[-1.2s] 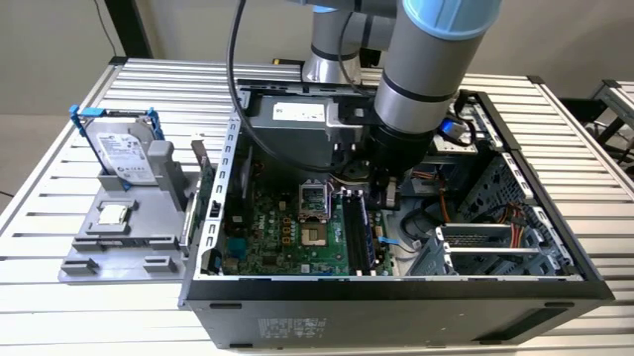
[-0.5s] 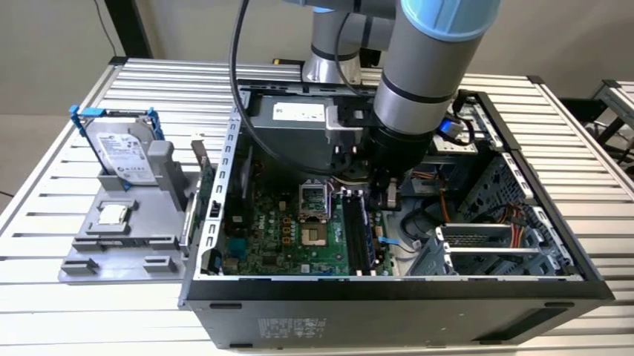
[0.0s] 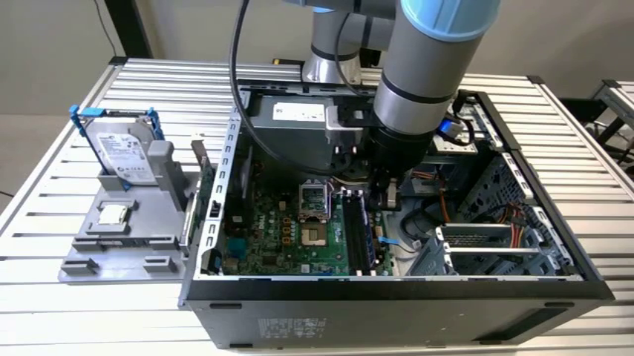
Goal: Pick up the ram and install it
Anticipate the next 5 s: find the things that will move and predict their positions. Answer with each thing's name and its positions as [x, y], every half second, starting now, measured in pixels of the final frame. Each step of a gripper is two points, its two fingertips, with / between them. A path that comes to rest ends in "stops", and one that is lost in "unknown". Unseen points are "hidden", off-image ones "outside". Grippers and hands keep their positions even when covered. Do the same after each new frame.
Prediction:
gripper: [370, 208]/[370, 208] [370, 209]/[370, 209] [370, 215]/[370, 215] [370, 220]/[370, 220] [369, 221]/[369, 221] [368, 224]/[368, 224] [367, 227]/[367, 227] [367, 226]/[367, 226] [370, 221]/[370, 221] [373, 212]/[373, 212] [376, 203]/[376, 203]

